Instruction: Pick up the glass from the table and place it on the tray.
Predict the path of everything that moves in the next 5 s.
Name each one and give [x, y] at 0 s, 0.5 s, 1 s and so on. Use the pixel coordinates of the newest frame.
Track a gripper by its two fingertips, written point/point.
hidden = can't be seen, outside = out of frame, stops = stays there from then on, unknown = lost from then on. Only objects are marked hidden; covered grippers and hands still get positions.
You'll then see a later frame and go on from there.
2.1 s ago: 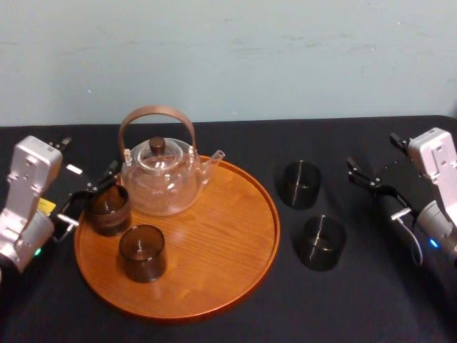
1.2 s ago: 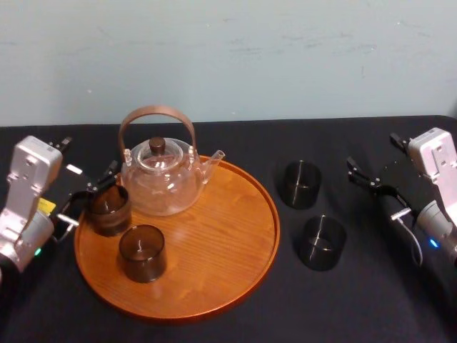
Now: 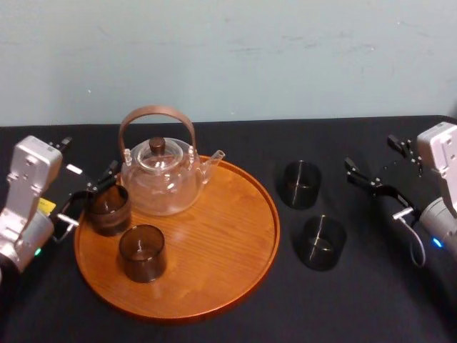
robot's right gripper: [349, 158]/[389, 139] [350, 166]/[389, 148] [356, 200]/[390, 175] [360, 240]/[386, 206] [352, 257]/[375, 221] [337, 257]/[360, 223] [327, 253]/[349, 221] [318, 246]/[340, 216] [311, 246]/[333, 216] stops

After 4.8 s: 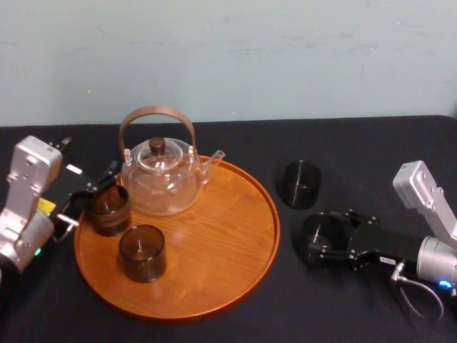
smoky glass cup: [321, 240] [323, 239] [322, 229] [308, 214] [274, 216] [243, 225] [228, 234] [226, 241] [224, 246] stops
robot's right gripper: [310, 244]/[330, 217] [310, 244]/[330, 217] [313, 230]/[333, 202] [302, 219]/[319, 188] [263, 222]/[277, 188] [230, 231]/[244, 196] [218, 240]/[232, 207] [215, 246]/[230, 215] [214, 251]/[228, 221] [215, 256]/[230, 225] [215, 259]/[232, 224]

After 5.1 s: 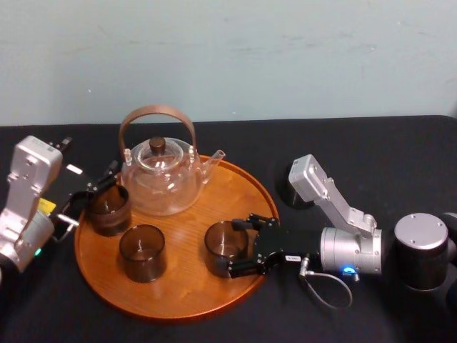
robot's right gripper: [215, 258]/[232, 224] [215, 258]/[232, 224] [235, 257]/[252, 224] [268, 255]/[284, 219] [301, 214]/[326, 187] [318, 199]/[349, 179] [317, 196]/[348, 177] [304, 197]/[334, 178] [296, 192]/[326, 174] [290, 189]/[320, 171] [288, 183]/[318, 166]

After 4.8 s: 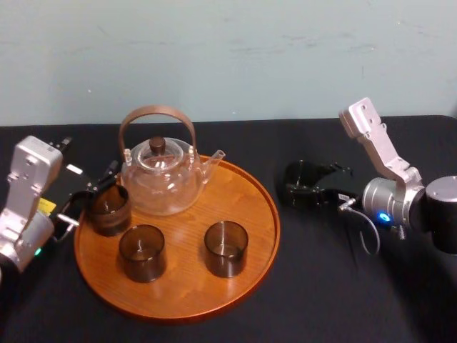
smoky glass cup: [301, 184] [301, 184] [303, 183] [304, 172] [305, 161] [283, 158] [257, 160] [244, 174] [240, 185] [241, 190] [242, 195]
robot's right gripper: [289, 185]/[319, 168] [287, 183]/[318, 165] [289, 182]/[316, 166] [289, 183]/[316, 167] [292, 160]/[320, 143] [277, 151]/[303, 130] [243, 162]/[267, 139] [227, 178]/[251, 154] [226, 189]/[250, 165] [228, 195]/[251, 172] [229, 198]/[252, 176]

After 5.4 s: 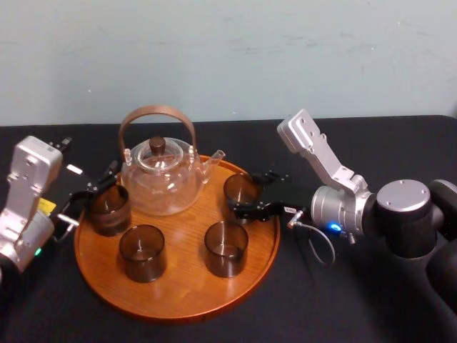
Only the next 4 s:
robot's right gripper: [229, 201]/[253, 178] [230, 201]/[253, 179] [229, 203]/[255, 178] [230, 203]/[256, 178] [256, 208]/[281, 181] [289, 202]/[313, 172] [315, 157]/[348, 136] [330, 152]/[367, 138] [326, 162]/[362, 149]

